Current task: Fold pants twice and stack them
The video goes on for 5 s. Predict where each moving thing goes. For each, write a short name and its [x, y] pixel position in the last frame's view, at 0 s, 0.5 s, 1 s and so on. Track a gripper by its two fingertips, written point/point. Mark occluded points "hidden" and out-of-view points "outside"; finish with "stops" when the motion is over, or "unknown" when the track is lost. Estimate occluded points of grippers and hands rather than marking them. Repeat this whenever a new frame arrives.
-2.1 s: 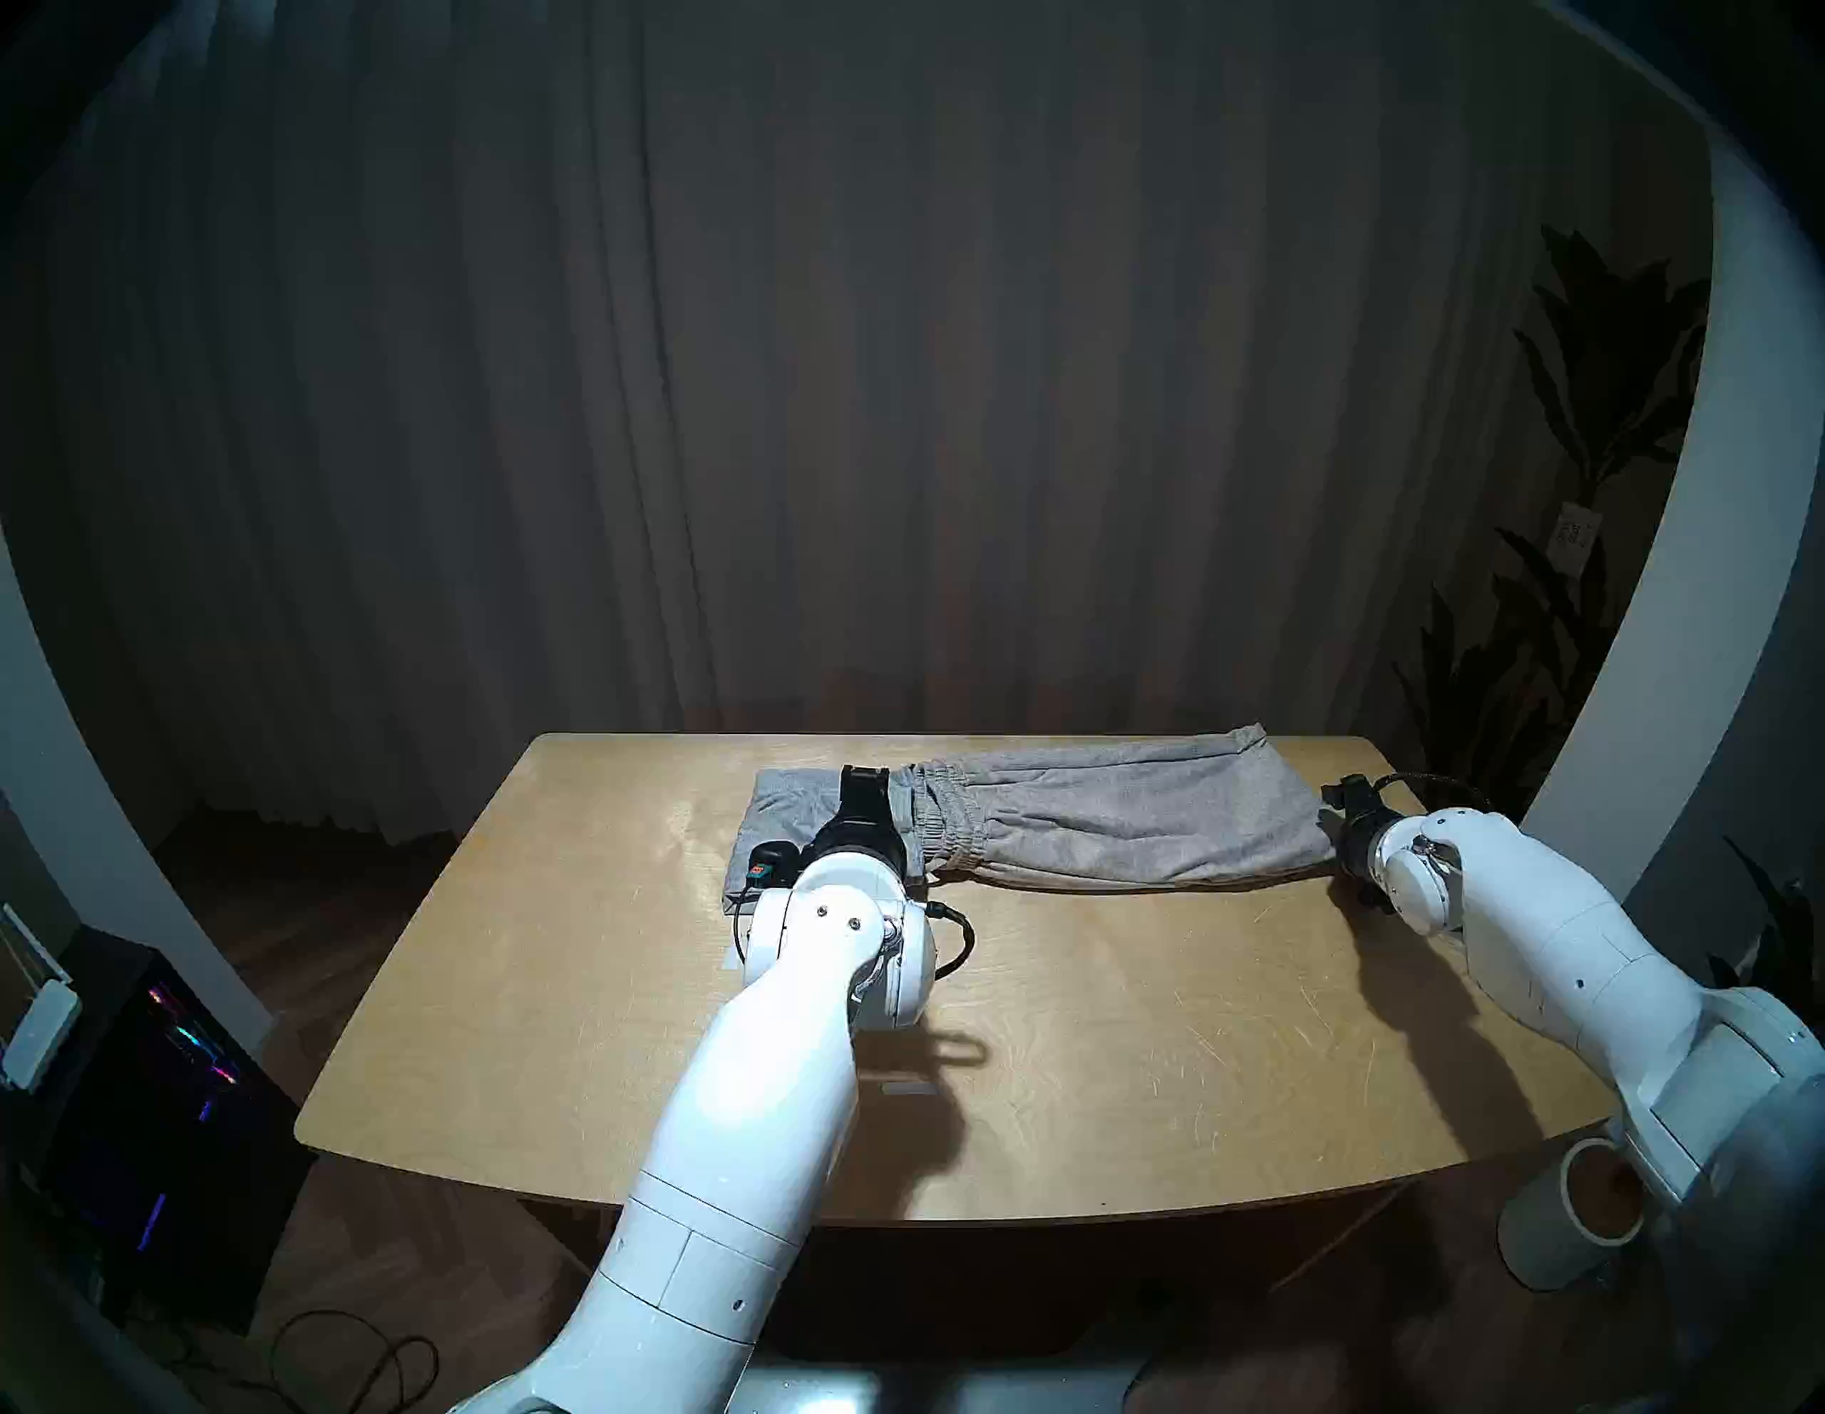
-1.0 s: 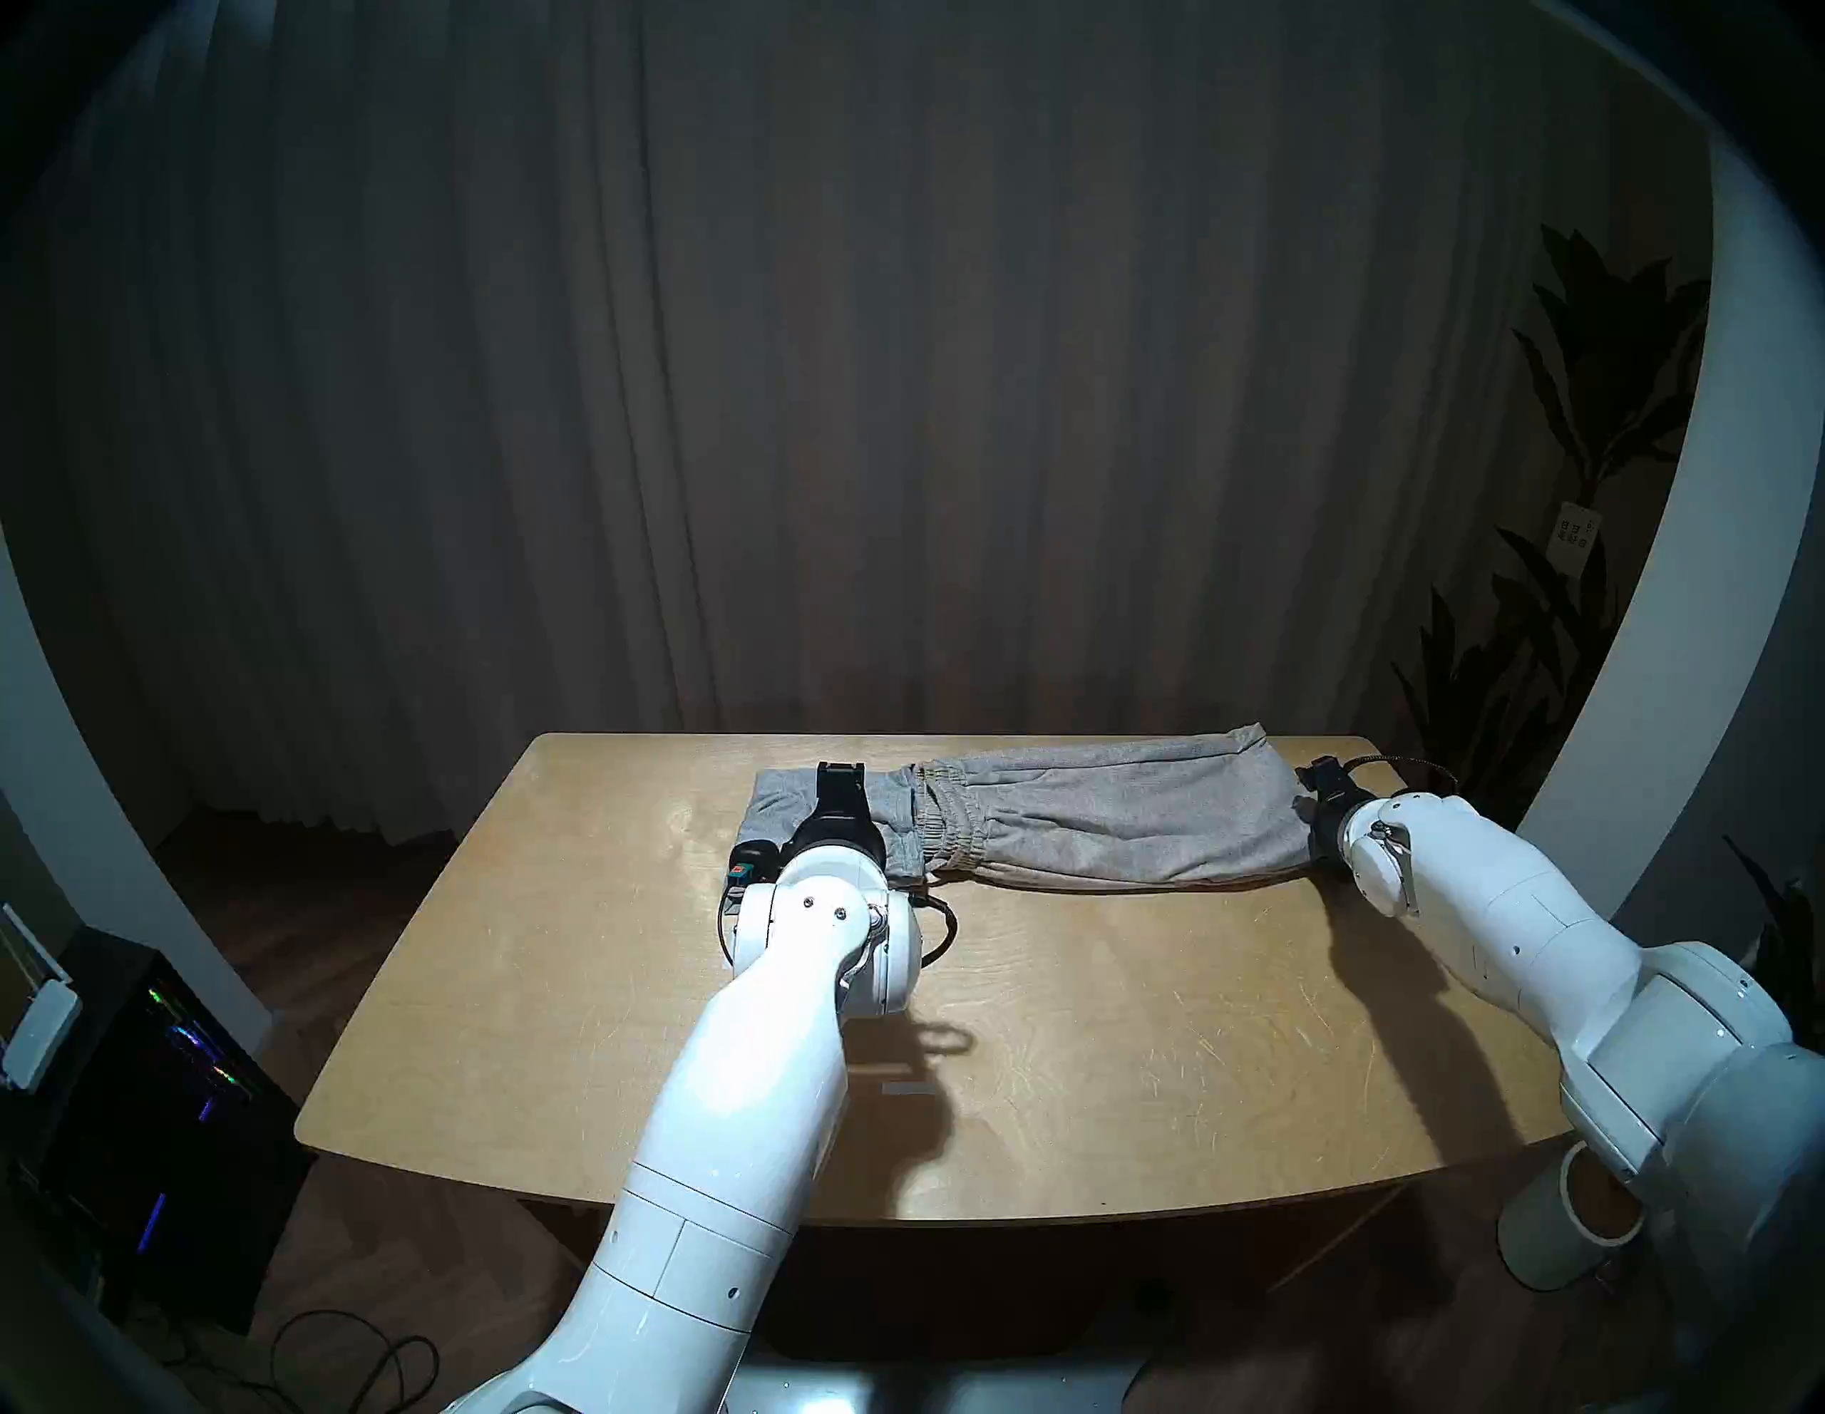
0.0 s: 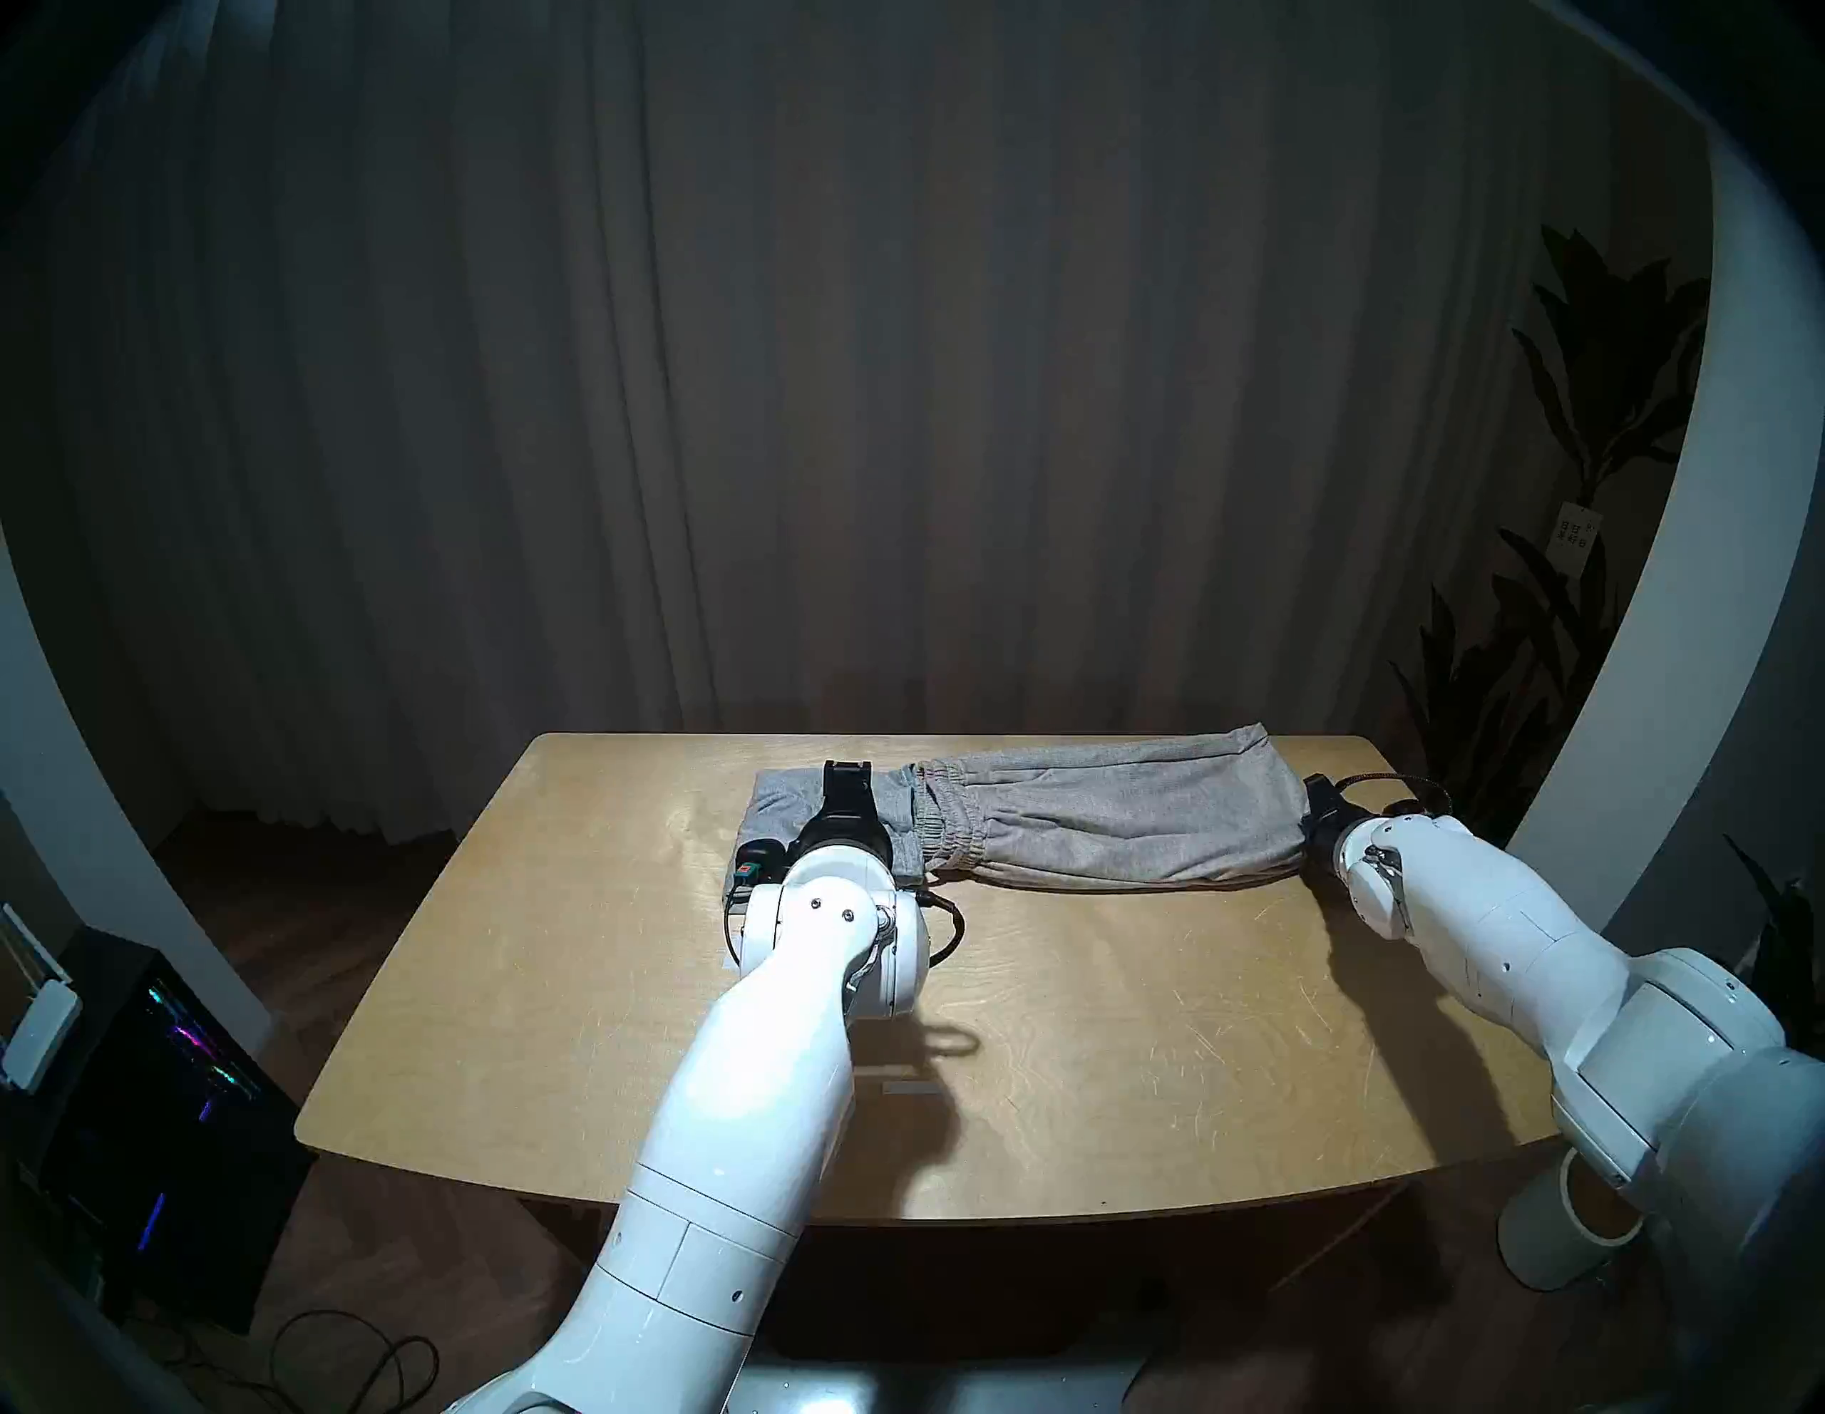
beige drawstring pants: [1121, 815] [1110, 815] [1104, 814] [1098, 812] [1083, 809] [1065, 806] [1047, 804] [1036, 804] stops
robot's left gripper: [850, 853]/[853, 777] [845, 852]/[848, 776] [801, 848]/[792, 772] [653, 854]/[629, 782] [639, 864]/[612, 792] [615, 879]/[585, 807] [584, 881]/[551, 810] [569, 882]/[534, 811] [569, 880]/[533, 809] [575, 881]/[540, 810] [594, 878]/[561, 806]
robot's right gripper: [1307, 825]/[1302, 815] [1283, 808]/[1280, 803] [1270, 770]/[1267, 766] [1245, 737]/[1241, 734] [1206, 723]/[1202, 719] [1146, 721]/[1143, 716] [1073, 734]/[1069, 729] [1000, 731]/[996, 727] [954, 764]/[949, 762] [947, 804]/[939, 803] [972, 816]/[914, 798]

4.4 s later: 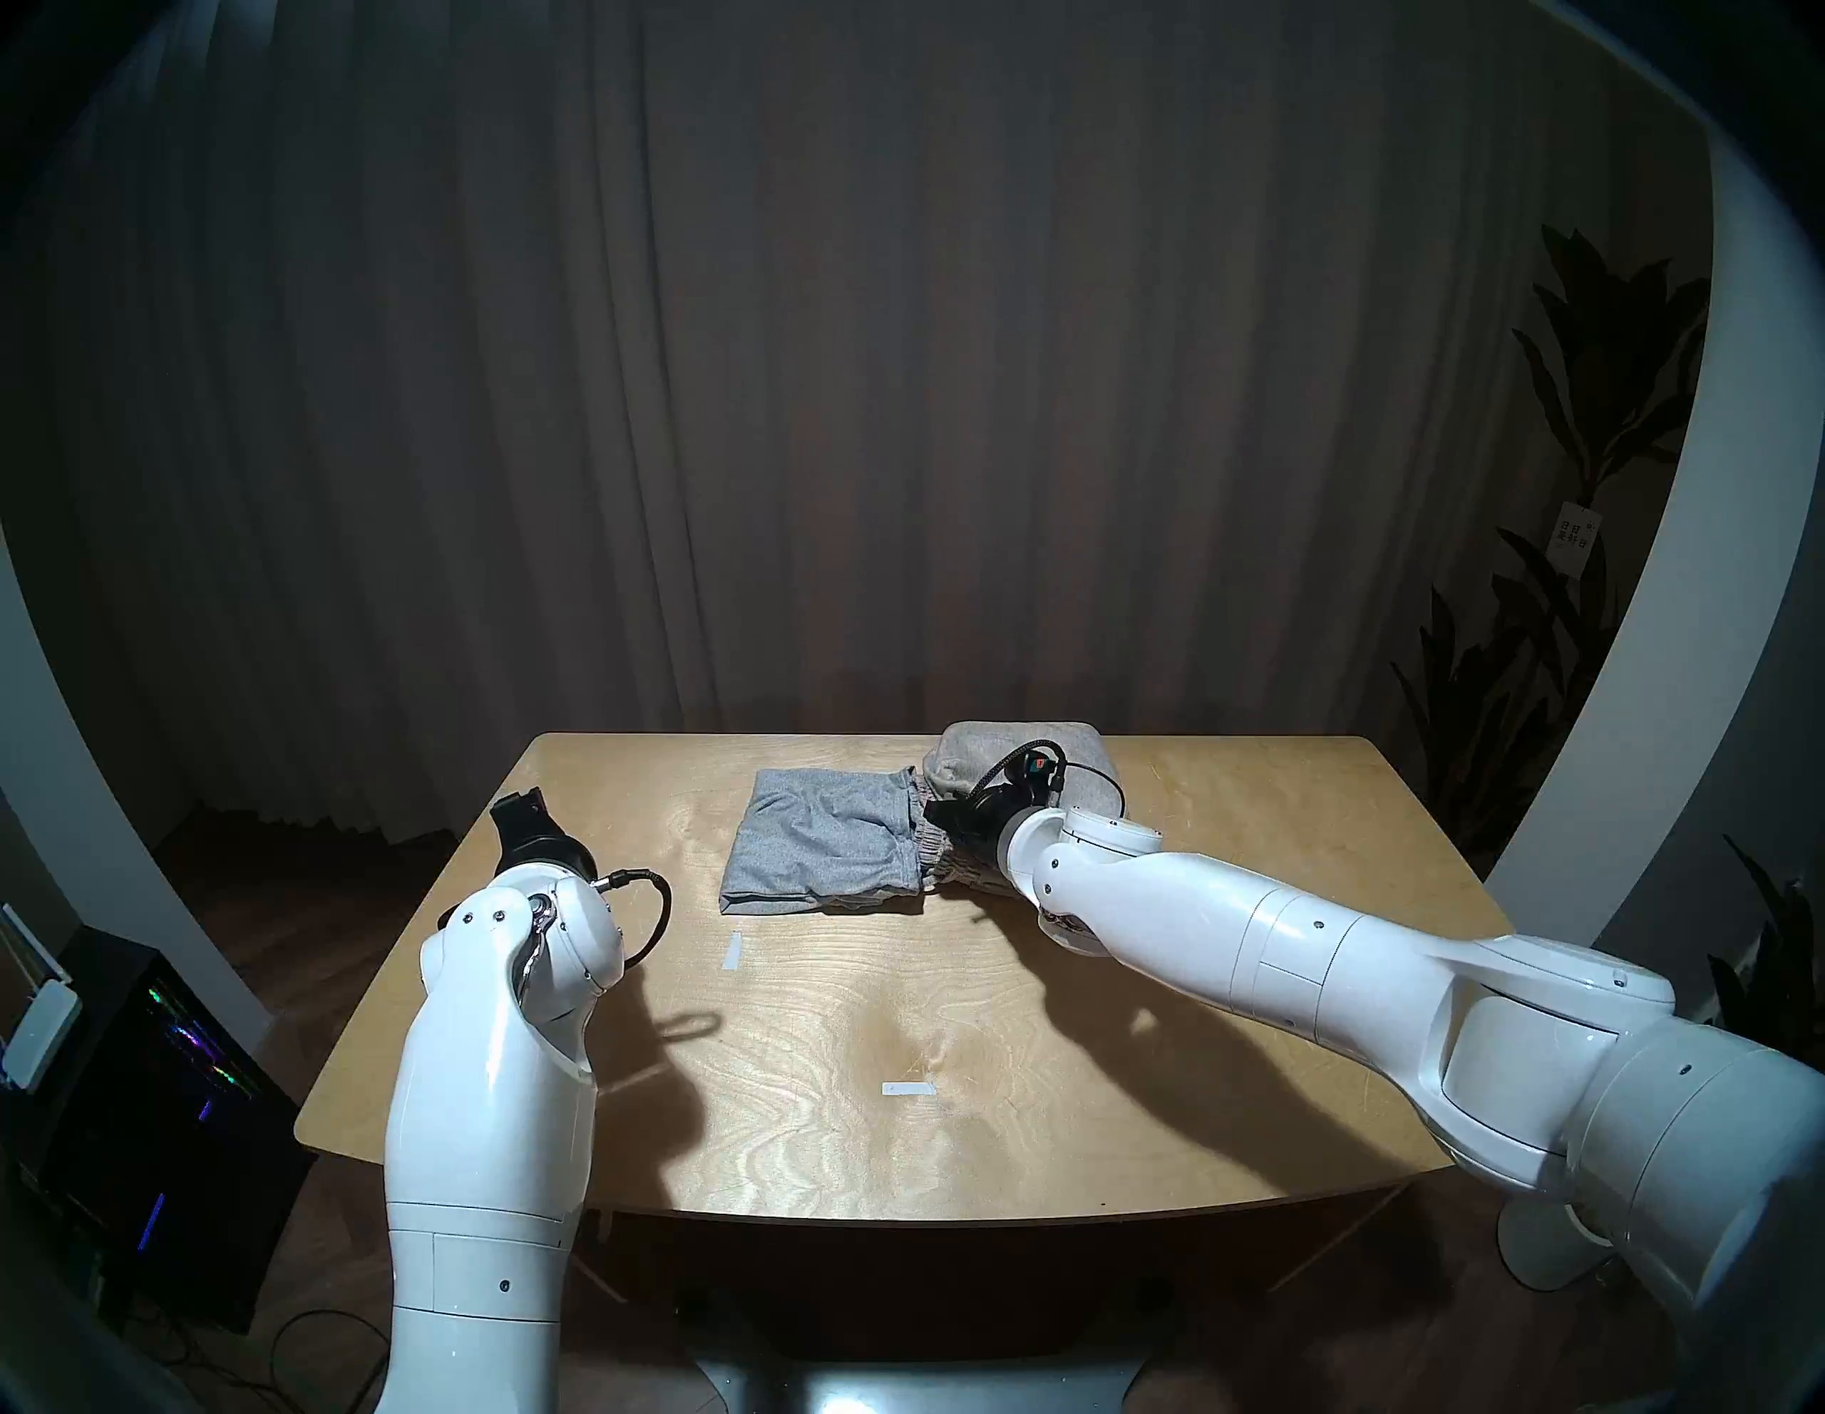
robot's left gripper: [574, 881]/[538, 810] [588, 880]/[555, 808] [615, 867]/[585, 795] [616, 859]/[587, 785] [614, 851]/[585, 778] [661, 833]/[644, 756] [747, 852]/[737, 773] [852, 881]/[860, 799] [883, 873]/[902, 793] [898, 858]/[906, 778] [962, 901]/[975, 818]
robot's right gripper: [949, 798]/[943, 796] [971, 814]/[912, 796] [975, 816]/[916, 801] [961, 804]/[901, 793] [916, 836]/[853, 832] [984, 840]/[934, 804] [1108, 913]/[1076, 854] [1158, 933]/[1151, 858] [1185, 916]/[1203, 837] [1167, 900]/[1188, 827] [1127, 903]/[1148, 831]

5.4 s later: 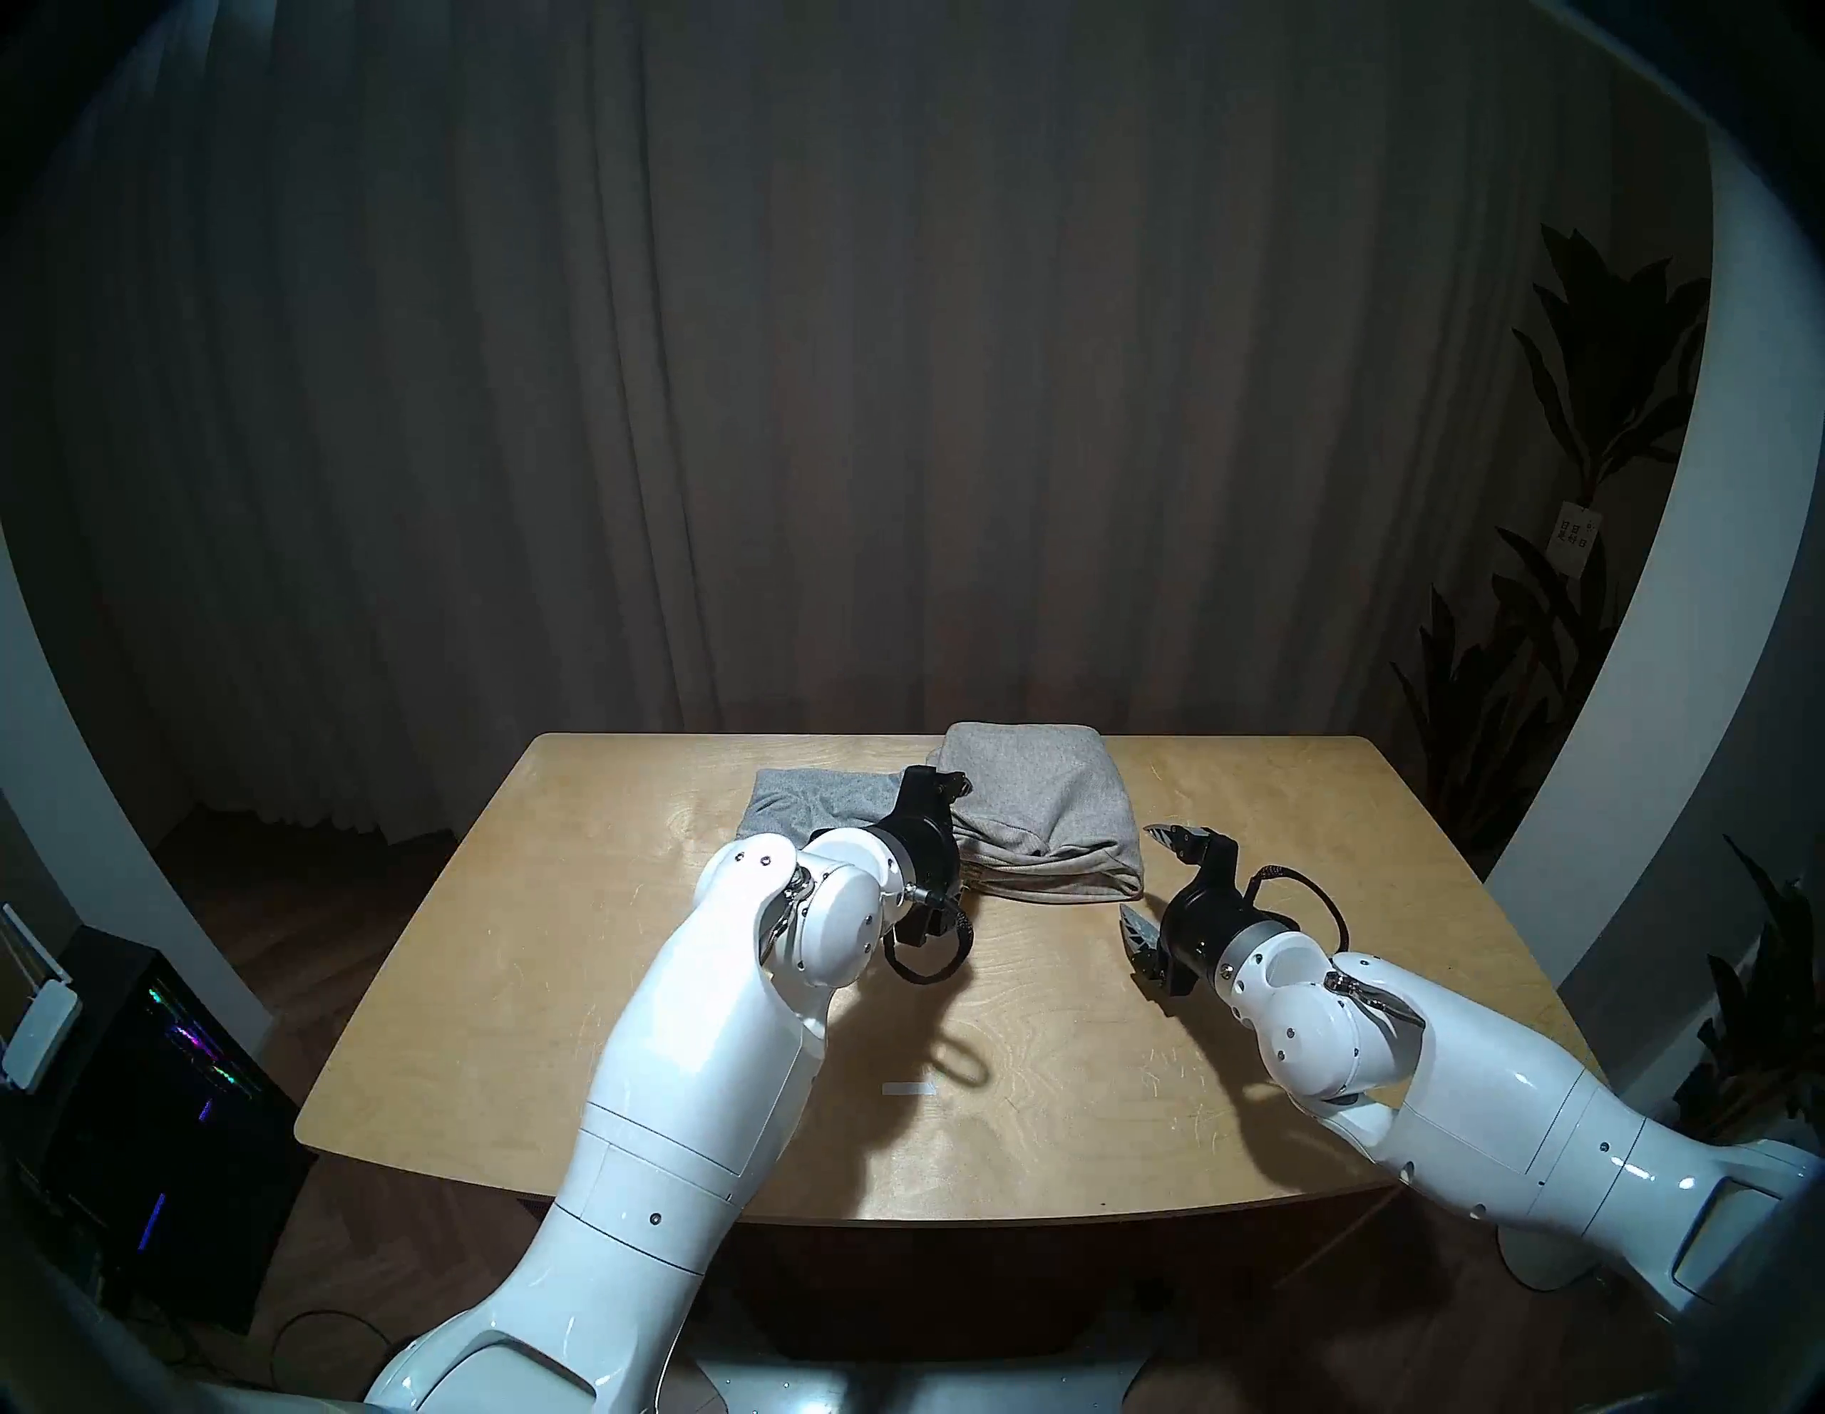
robot's left gripper: [967, 874]/[974, 794] [978, 886]/[983, 807] [966, 913]/[974, 838] [960, 906]/[969, 833] [960, 891]/[970, 820] [963, 890]/[972, 817] [969, 883]/[977, 812] [973, 881]/[986, 813] [964, 888]/[978, 822] [969, 876]/[983, 810] [972, 872]/[982, 806]
robot's right gripper: [1119, 900]/[1142, 829] [1121, 897]/[1146, 827] [1117, 908]/[1139, 838] [1120, 898]/[1138, 829] [1110, 882]/[1124, 815] [1102, 874]/[1115, 808] [1094, 880]/[1106, 816] [1093, 882]/[1106, 818] [1091, 877]/[1105, 814] [1087, 868]/[1101, 809] [1084, 863]/[1097, 804]

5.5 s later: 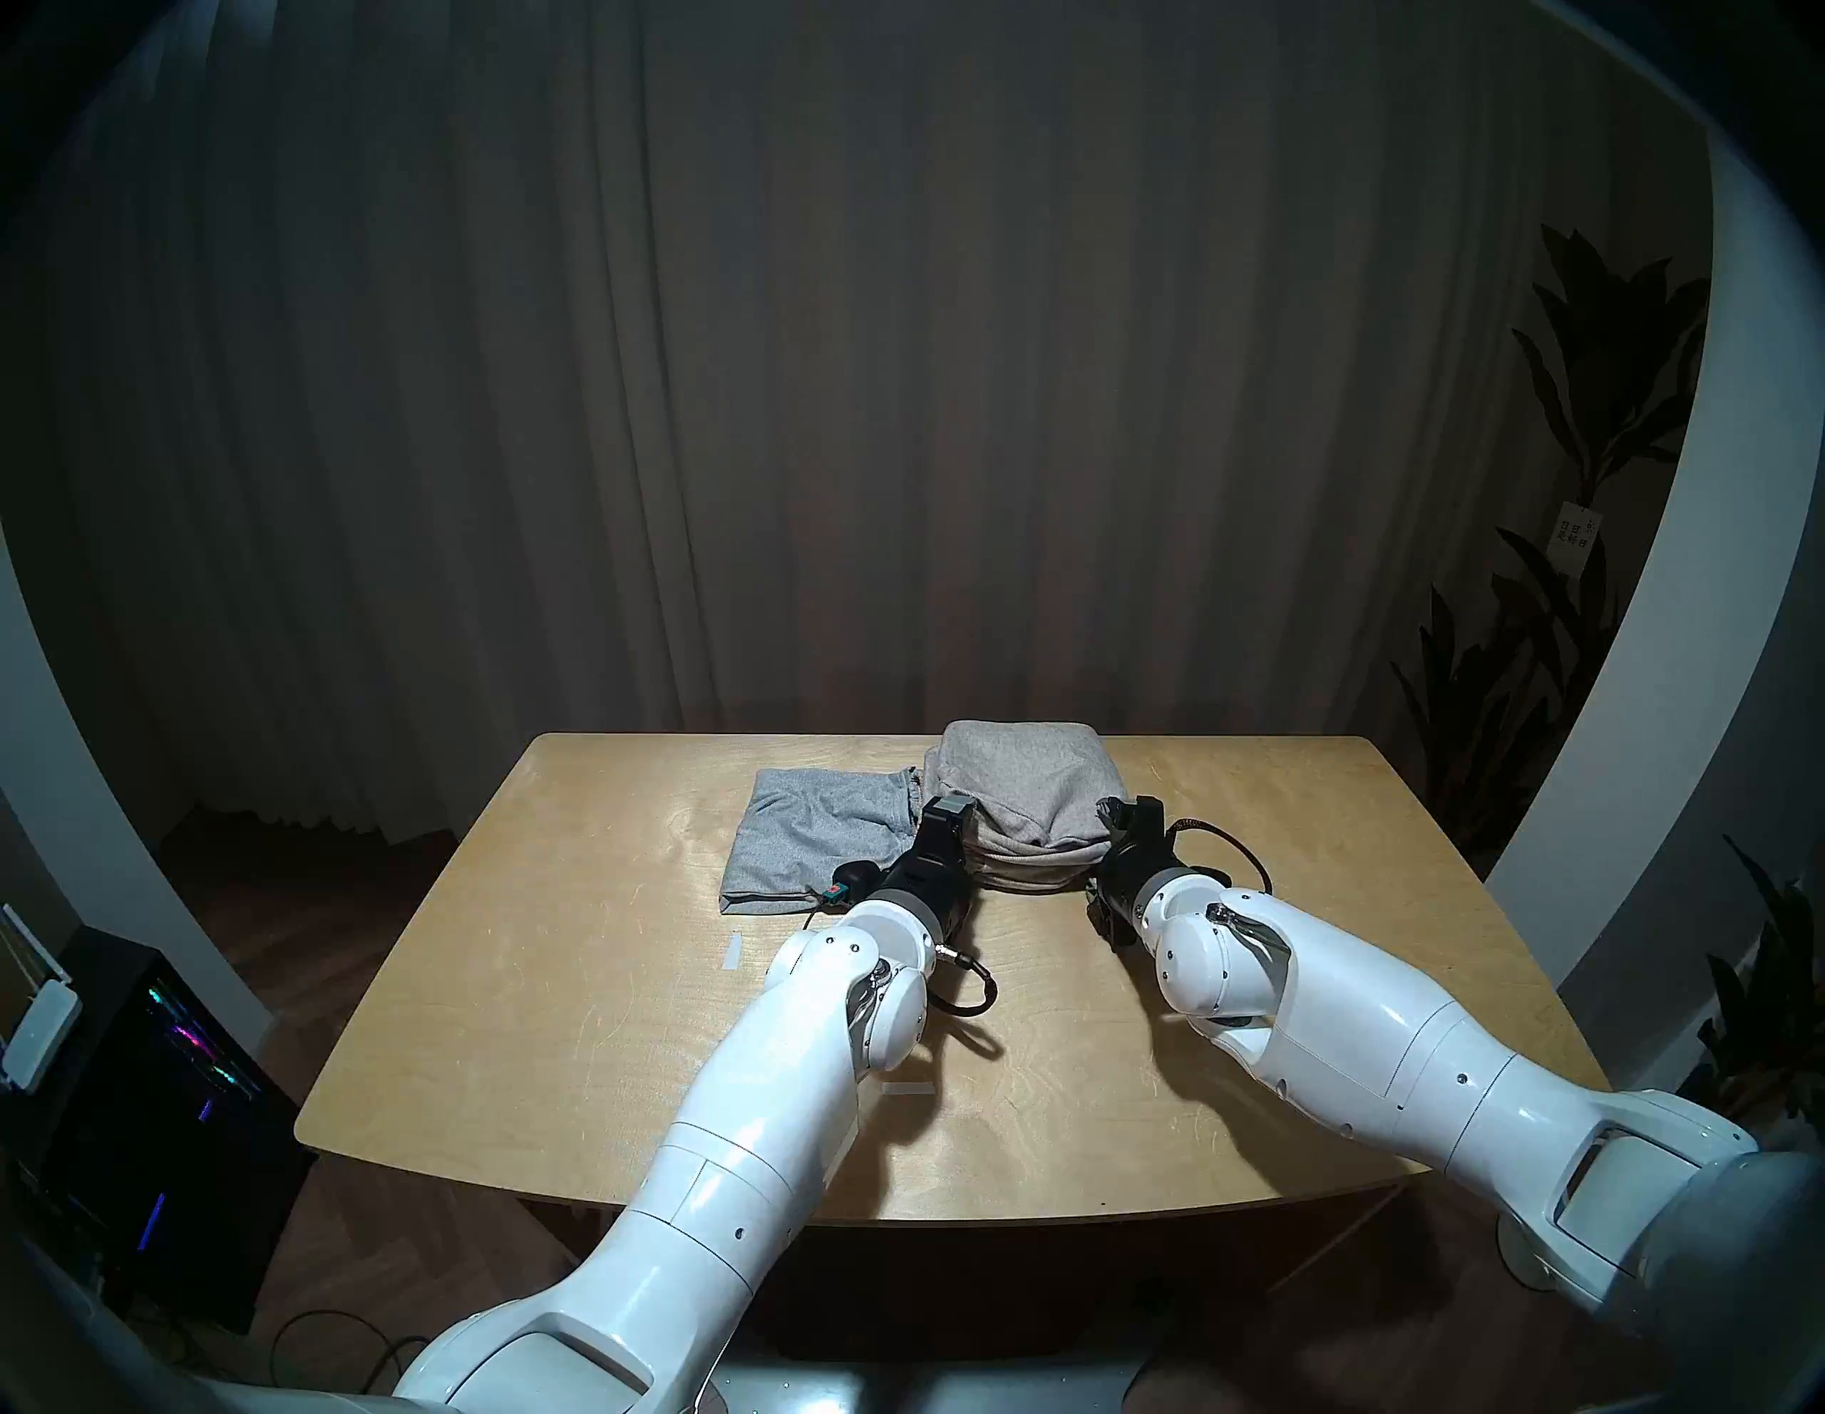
robot's left gripper: [970, 869]/[977, 804] [978, 871]/[986, 807] [976, 863]/[985, 801] [979, 851]/[987, 789] [973, 855]/[985, 794] [970, 847]/[986, 787] [973, 855]/[991, 794] [983, 827]/[984, 825] [993, 835]/[993, 833] [1004, 807]/[1004, 806] [1011, 785]/[1011, 783]
robot's right gripper: [1083, 863]/[1095, 805] [1083, 861]/[1094, 805] [1081, 858]/[1092, 802] [1079, 856]/[1091, 800] [1079, 854]/[1090, 798] [1077, 850]/[1088, 795] [1078, 847]/[1090, 795] [1085, 825]/[1087, 818] [1090, 826]/[1091, 822] [1101, 833]/[1102, 830] [1116, 789]/[1118, 786]

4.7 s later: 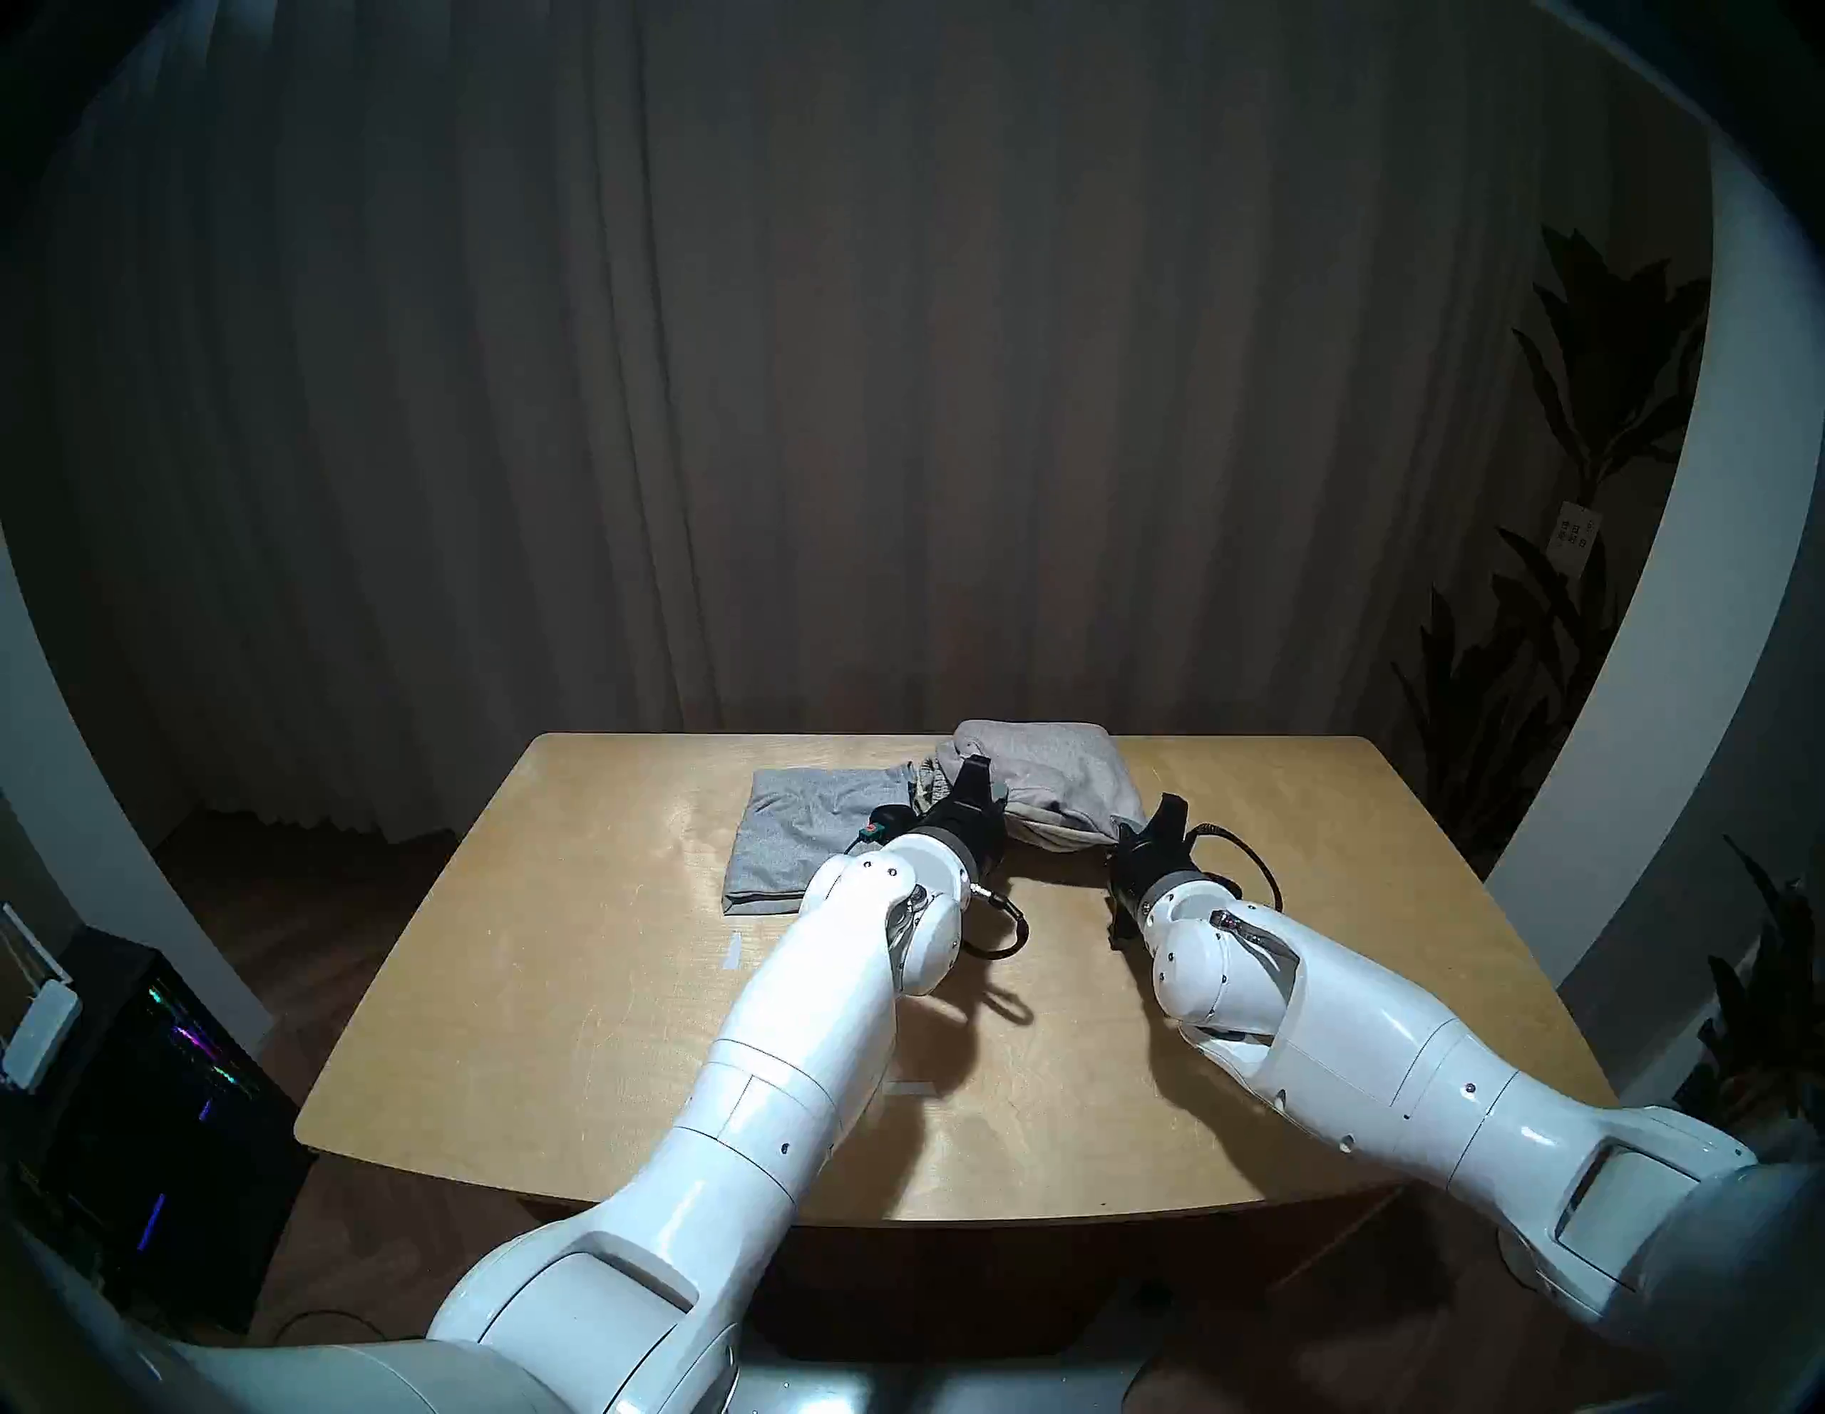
beige drawstring pants: [1032, 784] [1032, 770] [1021, 750] [1009, 727] [995, 697] [966, 670] [921, 661] [866, 673] [829, 700] [812, 731] [806, 760]
robot's left gripper: [1009, 796]/[1009, 794] [1003, 771]/[1004, 769] [980, 725]/[980, 723] [969, 688]/[970, 686] [952, 653]/[953, 651] [927, 618]/[927, 616] [870, 602]/[870, 601] [822, 613]/[822, 610] [787, 642]/[787, 640] [755, 698]/[756, 696] [760, 741]/[760, 739]
robot's right gripper: [1107, 821]/[1108, 818] [1113, 776]/[1114, 773] [1091, 738]/[1093, 735] [1083, 701]/[1085, 698] [1071, 654]/[1072, 651] [1045, 628]/[1047, 625] [985, 632]/[986, 629] [935, 646]/[936, 643] [899, 666]/[900, 663] [871, 704]/[871, 701] [882, 745]/[883, 742]

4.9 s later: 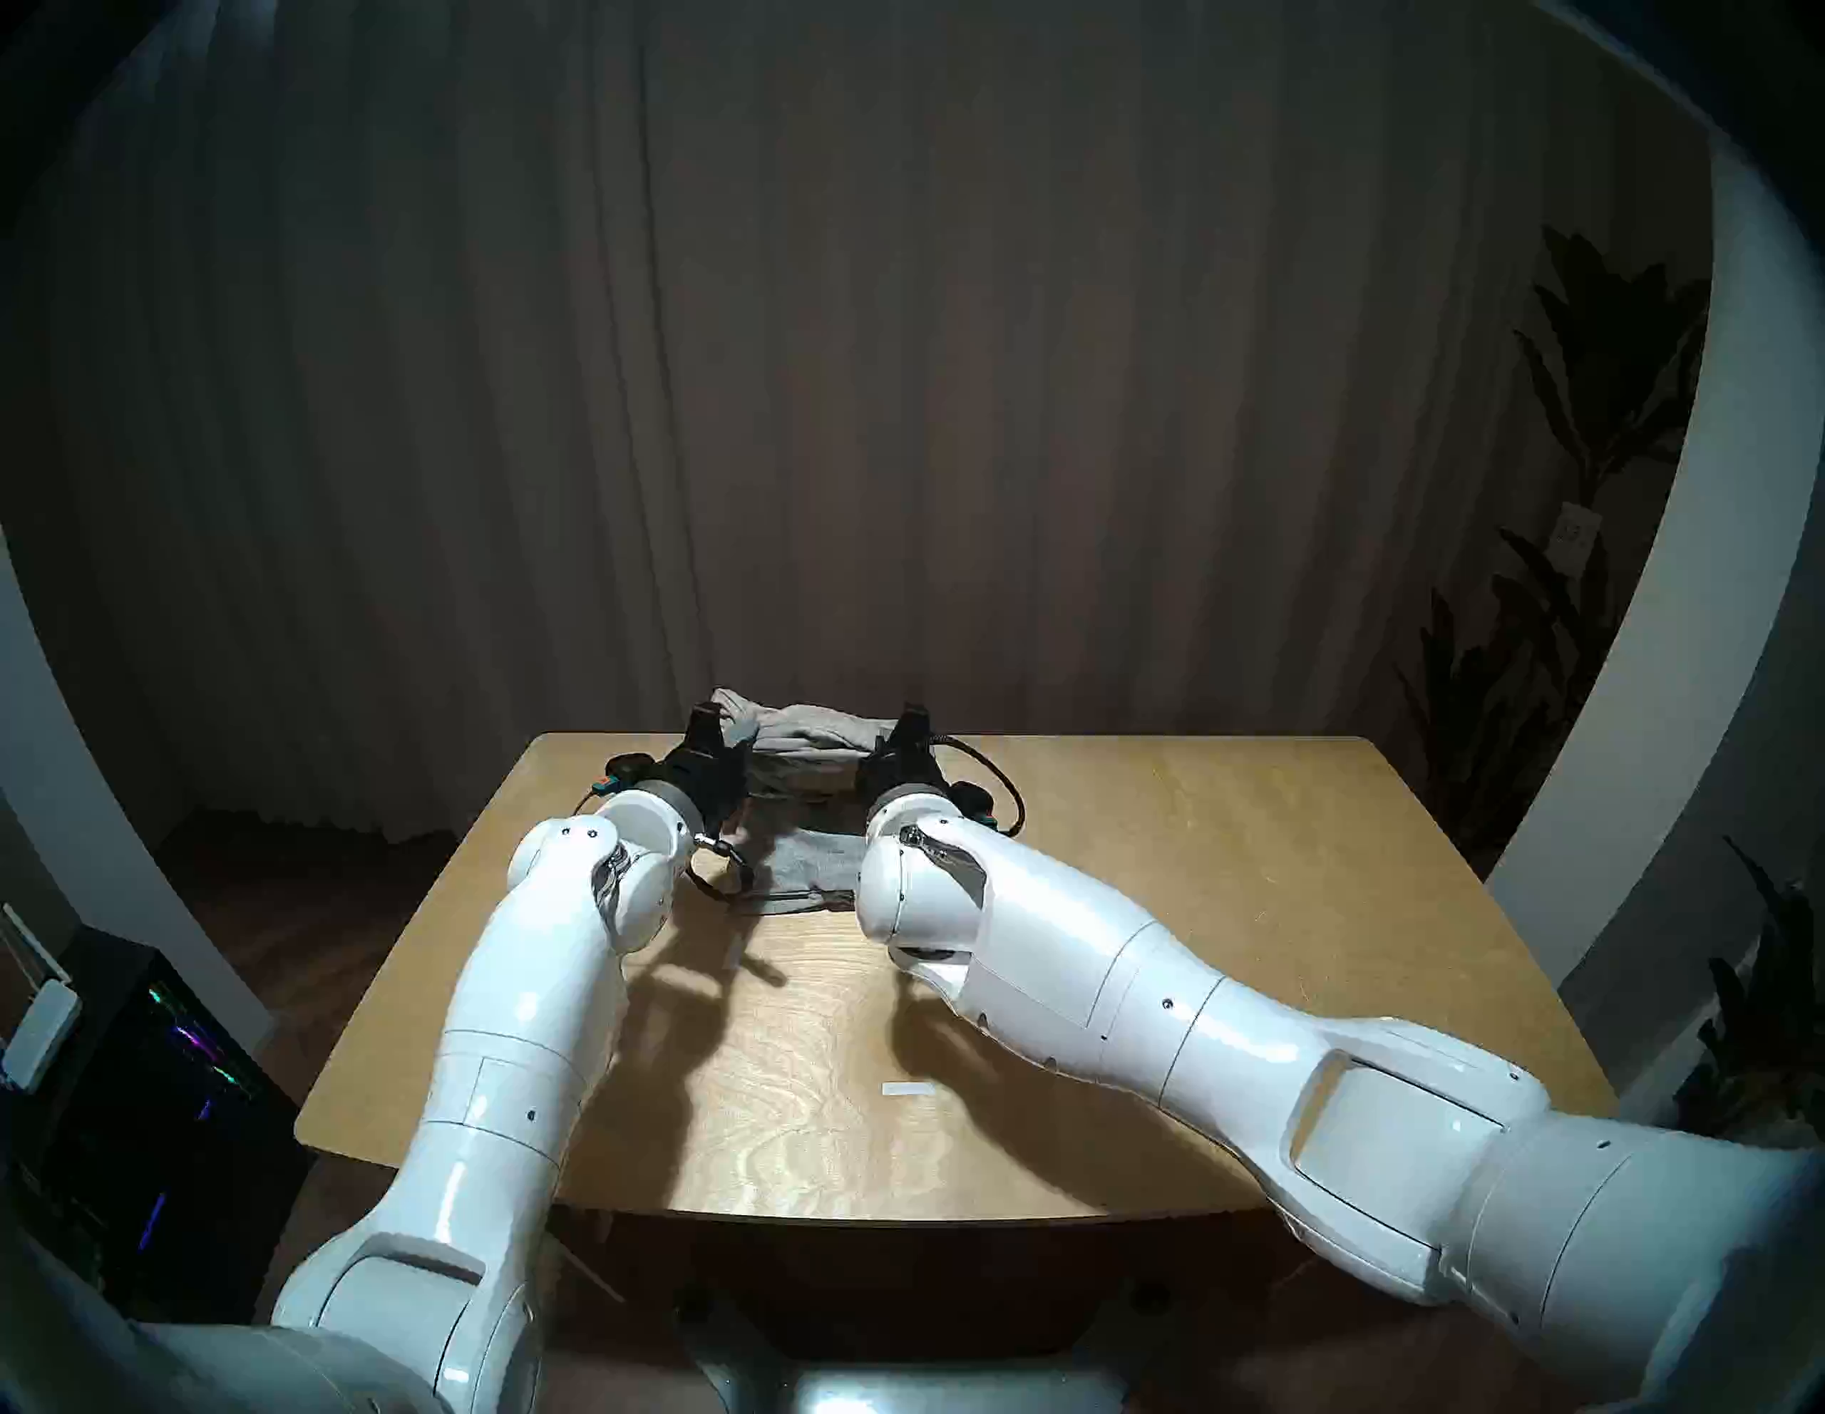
beige drawstring pants: [804, 756] [816, 778] [816, 801] [813, 815] [813, 821] [817, 832] [824, 844] stops
folded blue-grey pants: [827, 841] [824, 847] [821, 852] [818, 858] [816, 861] [817, 870] [821, 889] stops
robot's left gripper: [759, 735]/[759, 733] [762, 777]/[762, 775] [759, 839]/[759, 837] [757, 876]/[757, 874] [737, 920]/[753, 848] [733, 917]/[749, 845] [744, 916]/[760, 843] [743, 893]/[759, 818] [713, 817]/[722, 739] [720, 762]/[739, 688] [719, 762]/[749, 696]
robot's right gripper: [879, 737]/[880, 734] [891, 775]/[891, 771] [890, 829]/[890, 826] [892, 866]/[892, 862] [887, 876]/[887, 872] [875, 931]/[879, 859] [877, 962]/[879, 885] [923, 964]/[924, 885] [1000, 934]/[1004, 855] [1119, 822]/[1116, 751] [1201, 694]/[1178, 642]

